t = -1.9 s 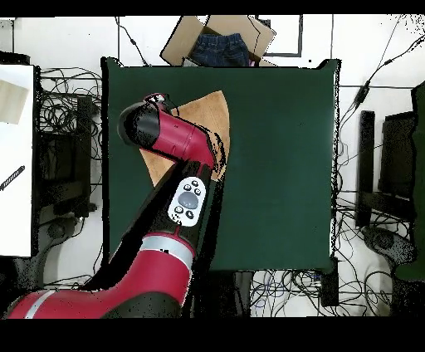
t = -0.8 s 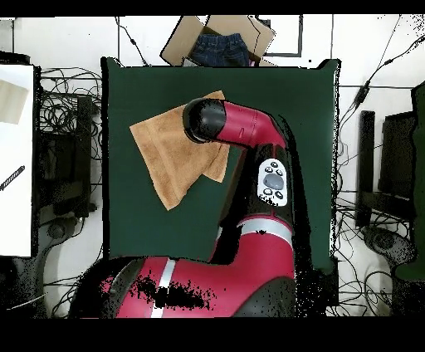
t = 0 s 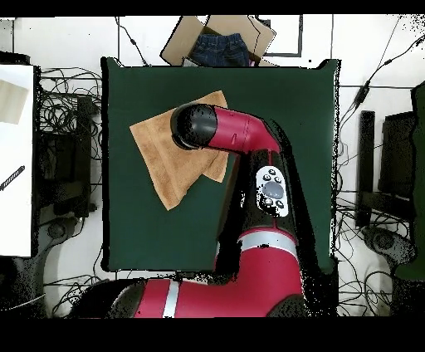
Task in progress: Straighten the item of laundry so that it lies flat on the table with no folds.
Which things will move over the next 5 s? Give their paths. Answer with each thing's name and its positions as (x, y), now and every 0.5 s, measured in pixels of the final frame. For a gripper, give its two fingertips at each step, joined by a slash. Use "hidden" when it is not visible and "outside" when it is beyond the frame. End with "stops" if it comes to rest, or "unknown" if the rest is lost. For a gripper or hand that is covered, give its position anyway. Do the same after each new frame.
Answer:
gripper: (196, 119)/(208, 126) (189, 123)/(201, 130) (200, 125)/(211, 132) (211, 123)/(222, 130) (209, 124)/(220, 131) (210, 116)/(222, 122) (209, 112)/(220, 117) (203, 117)/(215, 122) (196, 121)/(209, 126) (189, 125)/(202, 130) (169, 129)/(183, 133)

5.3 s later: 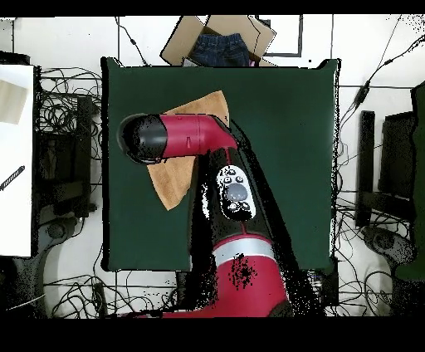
gripper: (149, 133)/(164, 136) (166, 131)/(179, 135) (185, 130)/(198, 135) (184, 130)/(197, 135) (187, 142)/(199, 147) (198, 150)/(211, 156) (204, 156)/(216, 162) (204, 156)/(215, 162) (200, 156)/(211, 162) (199, 154)/(211, 159) (192, 151)/(204, 156)

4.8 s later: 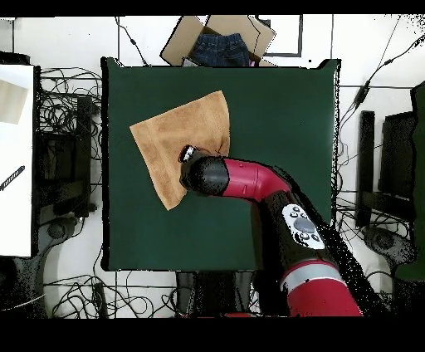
gripper: (192, 151)/(204, 156) (202, 157)/(214, 164) (209, 160)/(220, 167) (201, 164)/(212, 170) (176, 162)/(188, 166) (175, 161)/(187, 165) (192, 155)/(203, 161) (234, 157)/(244, 164) (233, 172)/(243, 178) (225, 176)/(235, 181) (225, 176)/(236, 181)

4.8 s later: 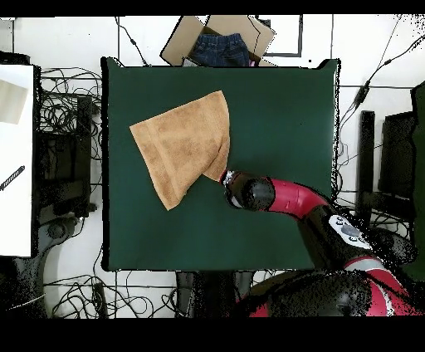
gripper: (225, 176)/(236, 181) (225, 176)/(236, 181) (225, 176)/(235, 180) (223, 176)/(234, 180) (216, 171)/(227, 174) (216, 170)/(227, 173) (218, 169)/(229, 172) stops

